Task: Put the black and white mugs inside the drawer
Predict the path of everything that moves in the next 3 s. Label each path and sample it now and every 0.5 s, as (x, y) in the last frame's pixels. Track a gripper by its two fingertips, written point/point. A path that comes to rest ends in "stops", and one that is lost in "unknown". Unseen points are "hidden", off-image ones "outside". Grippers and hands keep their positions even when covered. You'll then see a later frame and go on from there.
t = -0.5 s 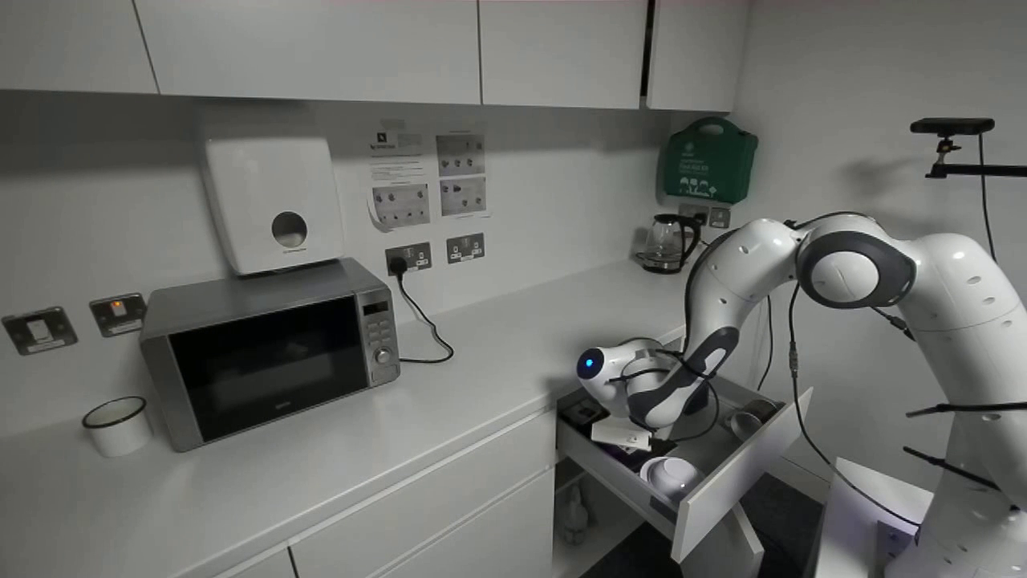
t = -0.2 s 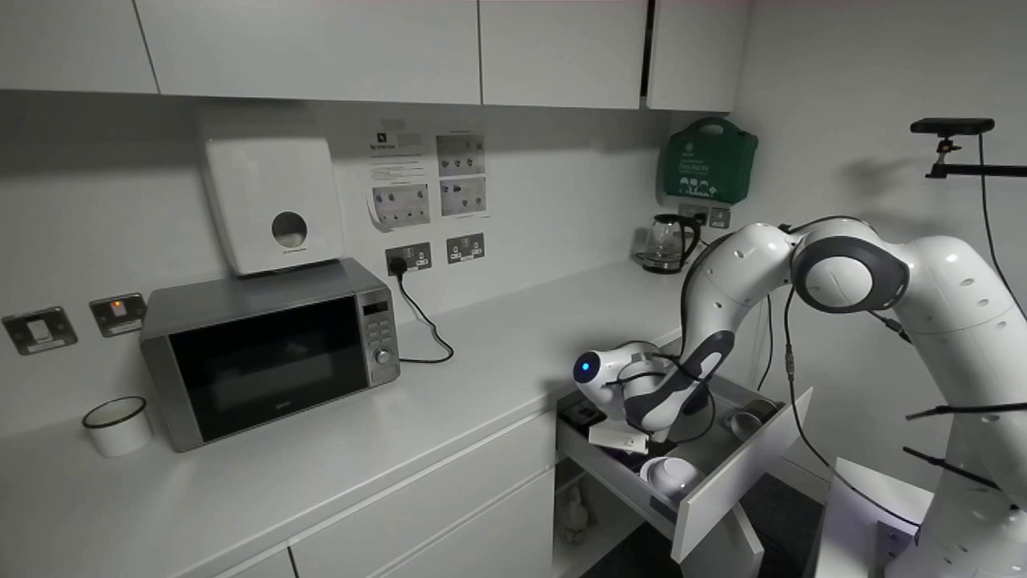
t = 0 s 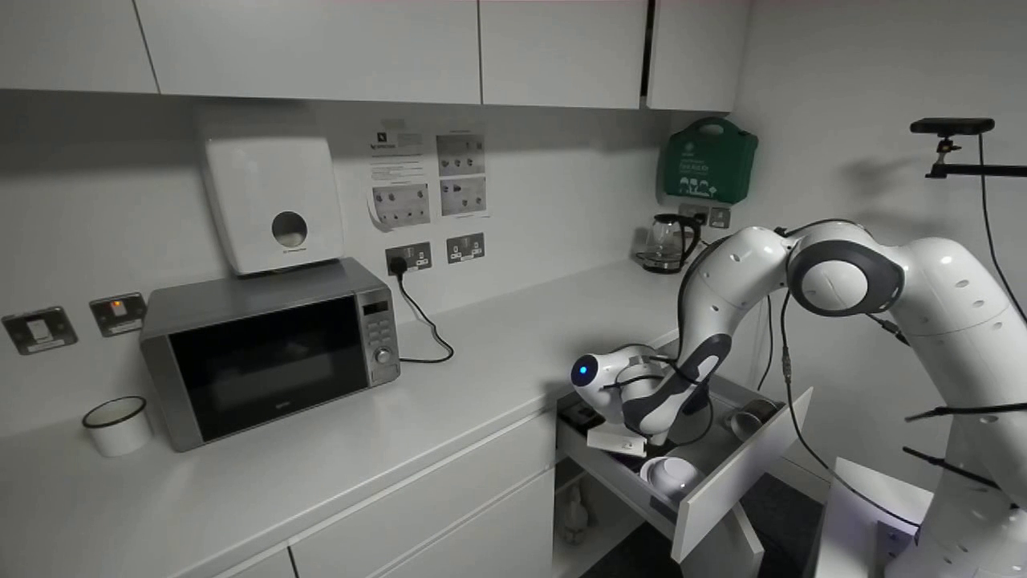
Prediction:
gripper: (648, 434)/(642, 433) (647, 439)/(640, 438) (650, 437)/(631, 435) (656, 434)/(624, 430) (661, 424)/(628, 418) (670, 405)/(634, 401) (680, 375)/(643, 379)

